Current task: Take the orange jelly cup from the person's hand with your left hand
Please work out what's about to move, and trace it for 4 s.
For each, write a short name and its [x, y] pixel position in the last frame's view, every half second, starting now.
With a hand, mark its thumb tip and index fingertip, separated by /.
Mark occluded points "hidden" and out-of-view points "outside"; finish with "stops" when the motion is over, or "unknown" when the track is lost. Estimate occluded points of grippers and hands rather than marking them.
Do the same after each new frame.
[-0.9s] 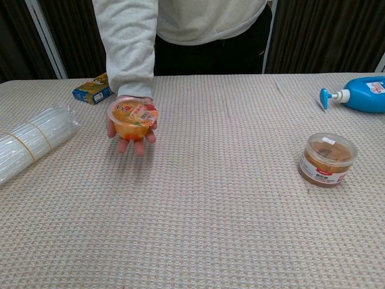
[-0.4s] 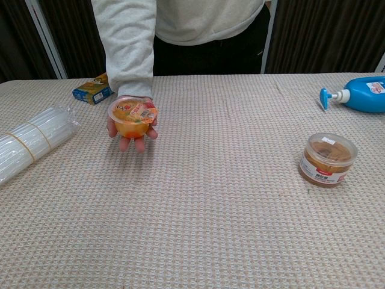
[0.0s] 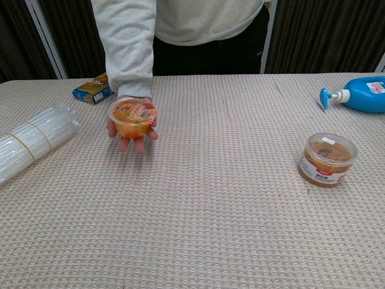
orange jelly cup: [132, 117] [131, 117] [131, 114] [131, 113] [134, 111] [135, 86] [61, 124] [16, 164] [17, 191]
left robot hand: outside [26, 110]/[59, 57] [93, 132]/[123, 89] [119, 134]/[144, 93] [129, 125]/[144, 92] [132, 103]/[146, 64] [51, 143]/[76, 101] [1, 169]/[35, 125] [0, 172]/[34, 127]
person's hand: [112, 136]/[123, 151] [110, 135]/[121, 151] [111, 133]/[121, 149] [111, 132]/[121, 147] [110, 131]/[122, 144] [103, 131]/[121, 145] [104, 131]/[122, 144] stops

